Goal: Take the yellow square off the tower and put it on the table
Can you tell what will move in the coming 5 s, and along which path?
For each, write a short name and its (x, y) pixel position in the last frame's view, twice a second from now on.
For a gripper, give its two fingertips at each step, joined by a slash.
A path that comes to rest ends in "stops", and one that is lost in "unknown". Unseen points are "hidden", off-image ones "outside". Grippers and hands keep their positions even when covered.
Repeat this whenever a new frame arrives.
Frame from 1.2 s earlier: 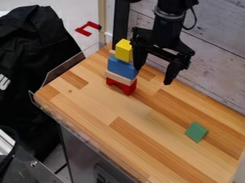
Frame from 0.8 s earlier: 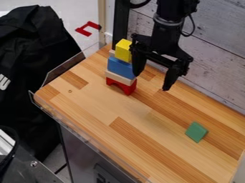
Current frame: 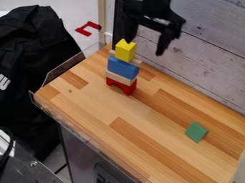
yellow cube block: (125, 50) (125, 50) (125, 50) (125, 50) (125, 50) (125, 50) (124, 50) (142, 34) (163, 54) (179, 84) (178, 105)
black robot gripper: (128, 42)/(158, 55) (118, 40)/(148, 51) (109, 39)/(137, 47) (106, 42)/(134, 49) (106, 46)/(134, 53) (109, 49)/(131, 55) (112, 52)/(130, 57) (129, 35)/(149, 42) (151, 54)/(171, 64) (167, 84)/(186, 95) (166, 106)/(184, 115)

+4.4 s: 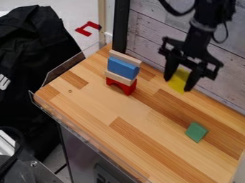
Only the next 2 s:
yellow cube block: (179, 80) (178, 101) (177, 113) (175, 112) (175, 112)
black robot gripper: (167, 80)/(186, 91) (166, 101)/(185, 111) (165, 114)/(183, 123) (162, 98)/(186, 108) (158, 76)/(189, 89)

